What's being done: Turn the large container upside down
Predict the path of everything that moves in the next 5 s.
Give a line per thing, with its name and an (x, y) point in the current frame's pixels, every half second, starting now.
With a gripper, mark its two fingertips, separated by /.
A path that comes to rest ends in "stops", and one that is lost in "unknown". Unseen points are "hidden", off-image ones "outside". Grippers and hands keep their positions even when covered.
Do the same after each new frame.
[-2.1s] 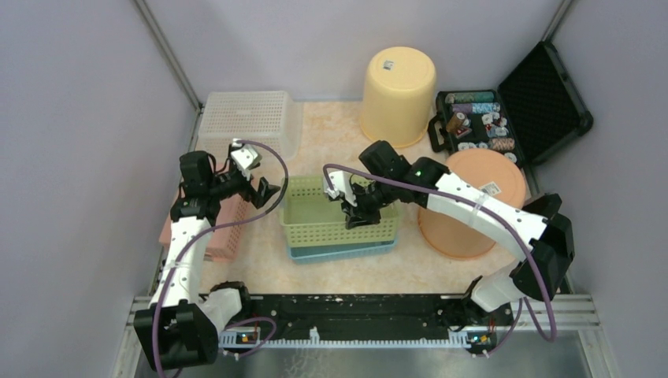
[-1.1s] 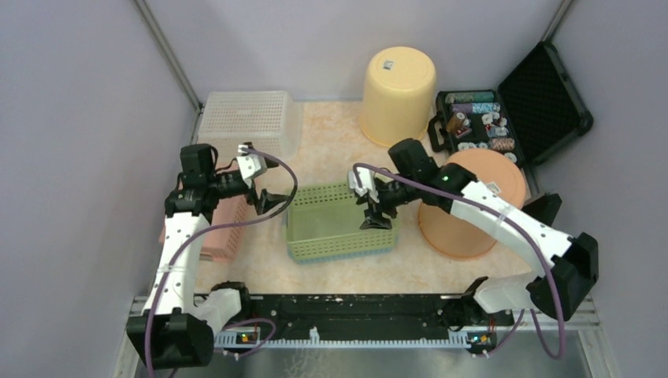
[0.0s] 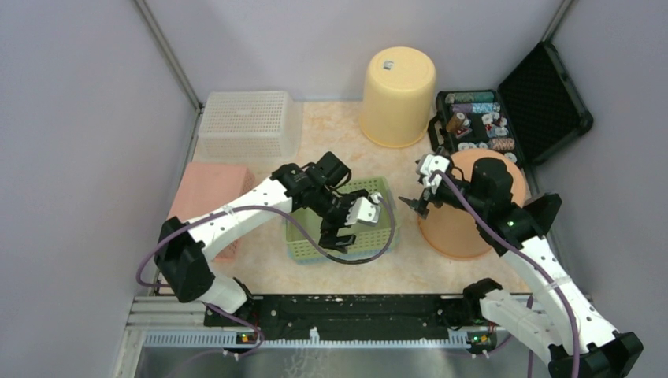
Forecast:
green perforated basket: (340, 219) (341, 220) (341, 220) (347, 225) (355, 233) (348, 227) (337, 217) (336, 217) (338, 221) stops
blue basket: (340, 222) (341, 223) (341, 223) (346, 229) (354, 237) (348, 233) (341, 225) stops
robot's left gripper: (356, 223)/(347, 252) (355, 232)/(347, 256) (355, 242)/(349, 258) (354, 249)/(351, 256) (356, 248)/(355, 249) (353, 242)/(353, 243) (342, 225)/(342, 225) (341, 222)/(341, 223) (344, 223)/(343, 227) (351, 221)/(341, 247) (355, 235)/(349, 253)

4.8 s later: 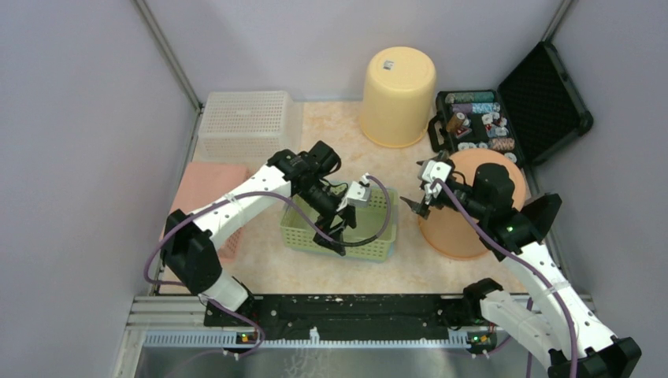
green perforated basket: (339, 222) (340, 222) (343, 221) (341, 216) (339, 210) (328, 196) (318, 184) (305, 168) (286, 146) (266, 137) (265, 138)
robot's left gripper: (355, 228)/(345, 253) (355, 248)/(354, 249) (356, 245)/(356, 245) (353, 239)/(353, 239) (349, 230)/(349, 230) (339, 216)/(339, 216) (328, 203)/(328, 203) (313, 189)/(313, 189) (304, 157)/(304, 157) (282, 141)/(282, 141) (280, 142)/(280, 142)
robot's right gripper: (401, 195)/(417, 163) (401, 195)/(417, 163) (401, 196)/(417, 163) (401, 196)/(417, 163) (401, 196)/(417, 163) (401, 197)/(416, 164) (400, 198)/(415, 165) (397, 202)/(409, 168) (376, 176)/(387, 147) (351, 174)/(364, 154) (346, 183)/(359, 167)

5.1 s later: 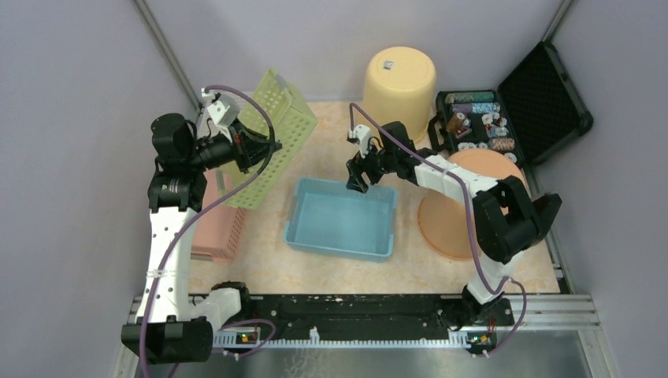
green perforated basket: (265, 138) (266, 139) (266, 141) (265, 142) (264, 142) (264, 142) (264, 142) (265, 142) (270, 140) (285, 139) (308, 141)
blue basket: (341, 219) (340, 221) (334, 228) (324, 217) (325, 204) (315, 210) (292, 220) (279, 224) stops
robot's left gripper: (280, 142)/(280, 142) (280, 143)/(280, 143) (280, 143)/(280, 143) (279, 143)/(279, 143) (278, 142)/(278, 142) (278, 141)/(278, 141) (278, 141)/(278, 141) (278, 141)/(278, 141) (282, 137)/(282, 137) (291, 132)/(291, 132) (316, 121)/(316, 121)
robot's right gripper: (346, 187)/(358, 171) (346, 196)/(353, 184) (345, 198)/(347, 195) (347, 191)/(348, 190) (354, 186)/(355, 186) (335, 202)/(341, 202) (320, 218)/(328, 217) (309, 224)/(317, 221) (330, 185)/(342, 176) (348, 164)/(359, 150) (372, 151)/(386, 132)

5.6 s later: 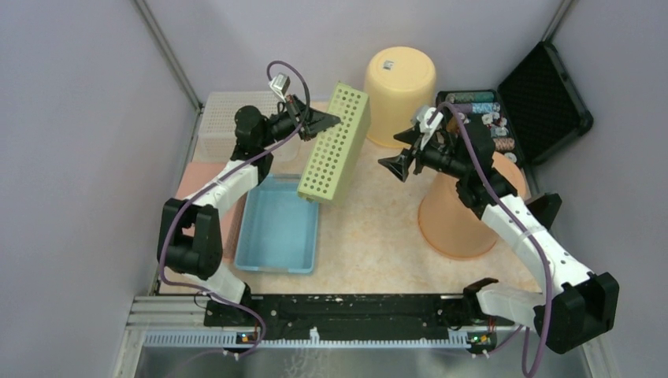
green perforated basket: (334, 143) (343, 149) (351, 143) (360, 141) (367, 159) (371, 175) (363, 175) (349, 175) (340, 173) (334, 172) (334, 172)
robot's left gripper: (340, 118)/(340, 118) (352, 117)/(352, 117) (358, 116)/(358, 116) (360, 109)/(360, 109) (374, 129)/(374, 129) (381, 145)/(381, 145) (370, 144)/(370, 144) (353, 141)/(354, 140) (339, 138)/(339, 136) (330, 138)/(331, 136) (324, 138)/(325, 135)

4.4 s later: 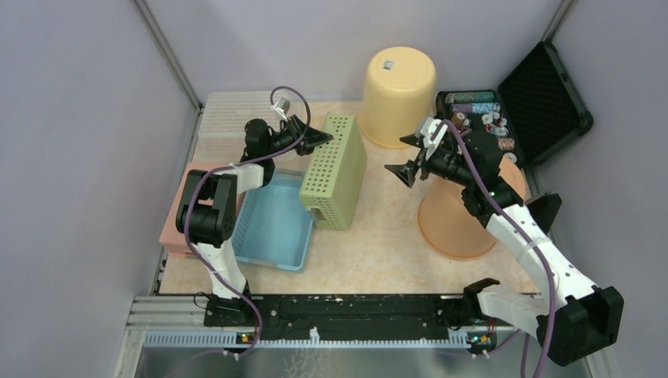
green perforated basket: (334, 172) (334, 172) (333, 172) (333, 171) (337, 175) (337, 176) (345, 181) (356, 187) (361, 191) (364, 194) (367, 197)
robot's left gripper: (331, 138)/(332, 136) (325, 138)/(326, 135) (321, 138)/(321, 135) (317, 138)/(317, 136) (317, 142)/(317, 142) (317, 143)/(317, 143) (320, 150)/(320, 150) (333, 156)/(333, 156) (337, 159)/(337, 159) (340, 164)/(341, 164) (340, 169)/(340, 169)

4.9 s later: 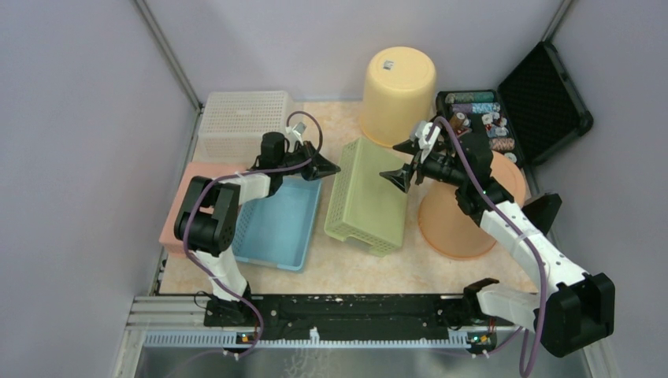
robot's left gripper: (340, 169)/(340, 169) (341, 172)/(342, 171) (340, 177)/(341, 176) (342, 177)/(343, 177) (342, 179)/(344, 178) (341, 179)/(344, 177) (341, 177)/(345, 175) (335, 156)/(352, 154) (310, 152)/(331, 165) (300, 178)/(320, 197) (304, 192)/(320, 208)

